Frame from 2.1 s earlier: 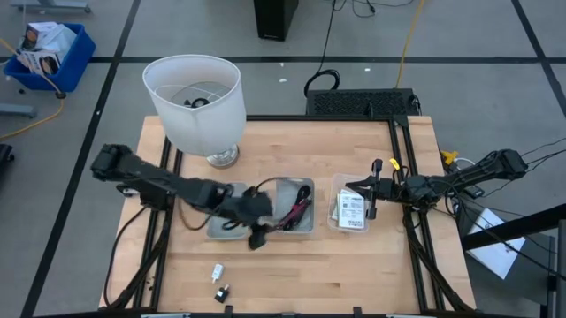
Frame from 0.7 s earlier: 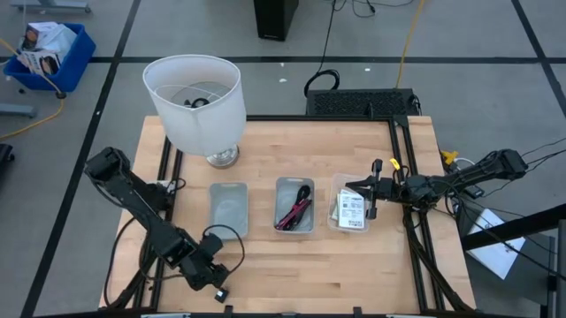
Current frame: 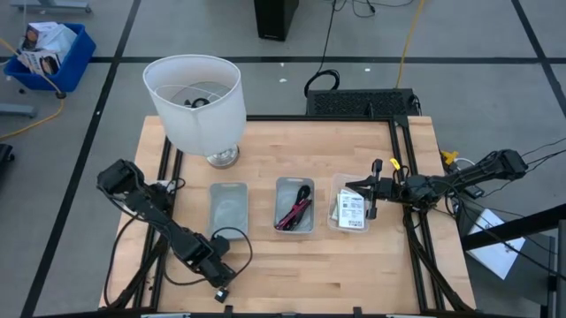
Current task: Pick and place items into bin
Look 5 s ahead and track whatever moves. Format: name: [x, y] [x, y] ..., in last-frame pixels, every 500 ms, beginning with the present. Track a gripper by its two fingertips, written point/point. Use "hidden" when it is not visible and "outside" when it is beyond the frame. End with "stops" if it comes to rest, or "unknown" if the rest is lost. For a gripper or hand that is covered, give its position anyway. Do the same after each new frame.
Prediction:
robot's left gripper: [212, 267]/[220, 275] [225, 269]/[228, 274] [226, 211]/[230, 216] [227, 206]/[231, 210] [226, 207]/[230, 211] [223, 205]/[233, 215] [231, 206]/[238, 216] [226, 267]/[226, 267] [223, 297]/[227, 303] [215, 281]/[229, 298] [222, 280]/[234, 297]

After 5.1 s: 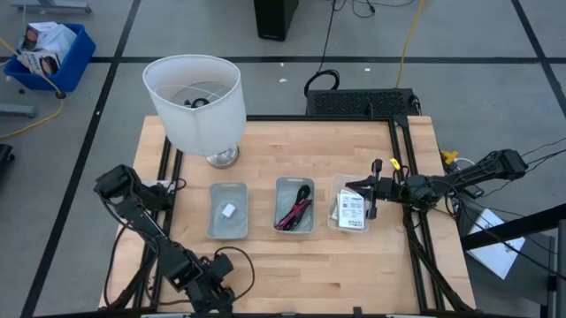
robot's left gripper: [223, 280]/[234, 297] [222, 281]/[234, 296] [220, 285]/[232, 300] [215, 286]/[227, 300] [219, 288]/[223, 295] [233, 242]/[237, 250] [226, 200]/[231, 207] [233, 197]/[238, 203] stops

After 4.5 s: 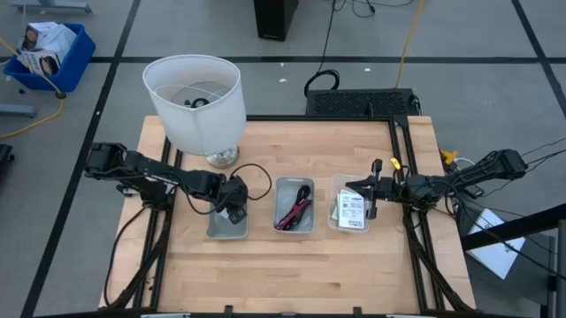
robot's left gripper: [233, 197]/[238, 205] [234, 195]/[239, 206] [250, 214]/[249, 215] [258, 208]/[258, 208] [227, 194]/[227, 194] [222, 188]/[222, 188] [220, 187]/[220, 187] [219, 187]/[219, 187] [221, 185]/[221, 185] stops

